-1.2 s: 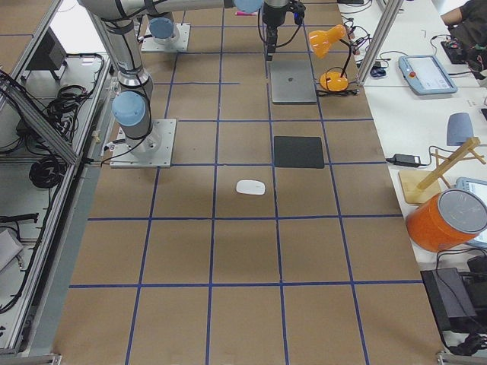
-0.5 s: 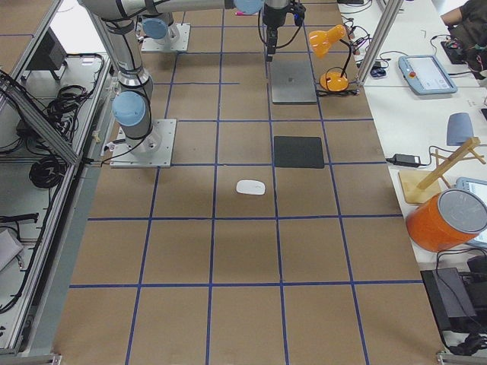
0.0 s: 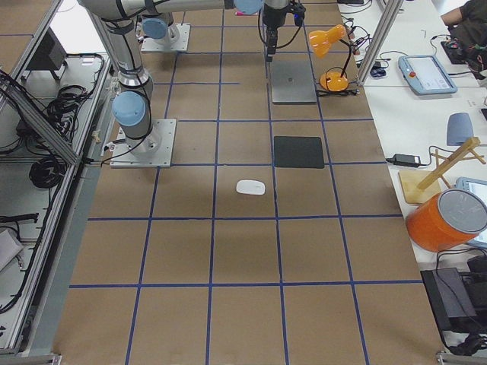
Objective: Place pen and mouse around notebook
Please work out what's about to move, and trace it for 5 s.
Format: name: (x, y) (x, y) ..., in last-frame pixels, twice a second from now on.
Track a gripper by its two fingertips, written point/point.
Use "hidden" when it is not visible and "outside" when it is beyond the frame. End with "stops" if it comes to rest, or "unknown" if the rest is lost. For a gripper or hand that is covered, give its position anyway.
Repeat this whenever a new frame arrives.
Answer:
white computer mouse: (250, 187) (250, 187) (250, 187) (250, 187) (250, 187) (250, 187) (253, 185) (262, 178) (270, 172) (298, 144) (302, 144)
pink pen: (247, 14) hidden hidden (247, 14) (247, 14) (247, 14) (247, 14) (247, 15) (247, 15) (250, 23) (250, 40)
left gripper: outside outside outside (242, 13)/(242, 8) (242, 15)/(242, 10) (243, 17)/(243, 12) (244, 17)/(244, 13) (244, 17)/(244, 14) (244, 17)/(244, 14) (249, 24)/(247, 21) (253, 41)/(249, 40)
right gripper: (269, 62)/(269, 56) (273, 69)/(273, 61) (273, 123)/(273, 114) (264, 180)/(264, 170) (258, 187)/(258, 177) (254, 192)/(254, 181) (255, 192)/(255, 182) (263, 186)/(263, 175) (271, 179)/(271, 168) (300, 150)/(300, 140) (305, 149)/(304, 139)

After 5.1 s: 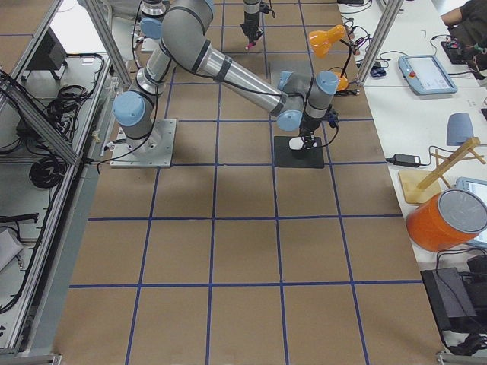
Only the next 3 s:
pink pen: (250, 43) hidden hidden hidden (243, 84) stops
left gripper: (253, 45)/(249, 43) (253, 66)/(243, 63) (252, 83)/(239, 79) (257, 73)/(241, 68) (261, 65)/(243, 59) outside outside
right gripper: (306, 149)/(305, 139) (311, 143)/(310, 133) (313, 133)/(312, 123) (298, 95)/(297, 85) (285, 65)/(284, 57) (277, 65)/(277, 58) (272, 65)/(272, 59)

